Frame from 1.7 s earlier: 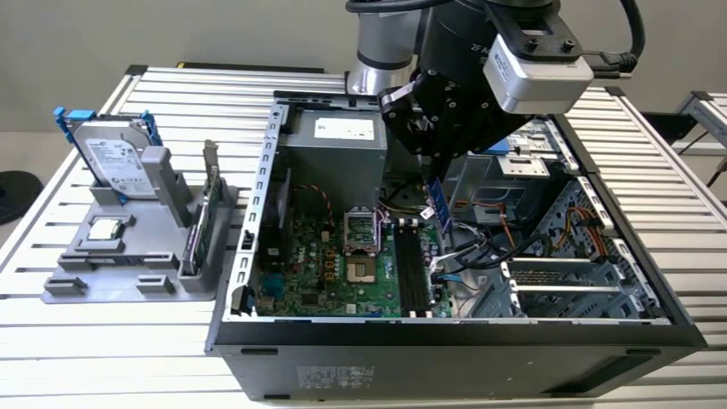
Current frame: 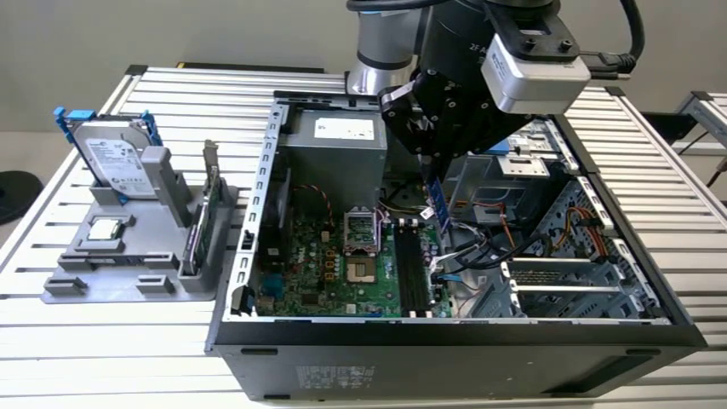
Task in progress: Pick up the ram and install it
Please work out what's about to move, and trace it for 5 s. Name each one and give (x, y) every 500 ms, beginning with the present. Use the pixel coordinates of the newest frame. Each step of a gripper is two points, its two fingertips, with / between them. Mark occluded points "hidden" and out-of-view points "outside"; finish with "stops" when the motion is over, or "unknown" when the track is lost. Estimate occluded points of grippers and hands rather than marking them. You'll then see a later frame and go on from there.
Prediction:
blue RAM stick: (434, 189) (435, 189) (436, 189) (438, 190) (440, 191) (443, 192) (445, 192) (447, 193) stops
gripper: (431, 176)/(431, 176) (431, 176)/(431, 176) (432, 176)/(432, 176) (433, 177)/(433, 177) (436, 178)/(436, 178) (440, 179)/(440, 179) (443, 180)/(443, 180) (444, 181)/(444, 181) stops

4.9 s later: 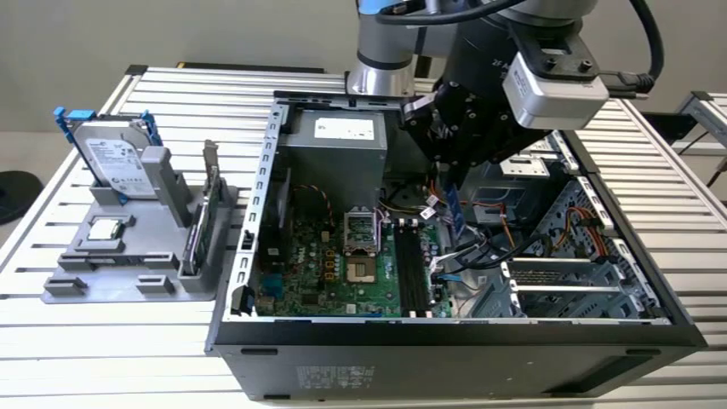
gripper: (448, 183)/(448, 183) (449, 183)/(449, 183) (450, 184)/(450, 184) (451, 184)/(451, 184) (452, 185)/(452, 185) (452, 185)/(452, 185) (452, 187)/(452, 187) (451, 190)/(451, 190) (451, 193)/(451, 193) stops

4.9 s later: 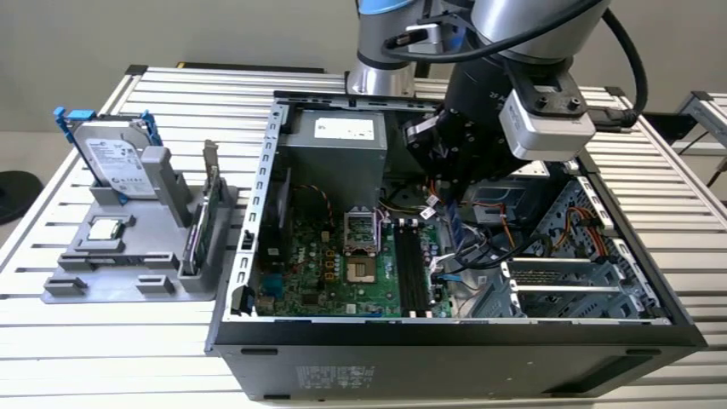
blue RAM stick: (451, 209) (450, 211) (449, 212) (449, 214) (448, 216) (447, 218) stops
gripper: (449, 198)/(449, 198) (448, 200)/(448, 200) (447, 202)/(447, 202) (446, 204)/(446, 204) (446, 206)/(446, 206) (445, 208)/(445, 208) (445, 209)/(445, 209) stops

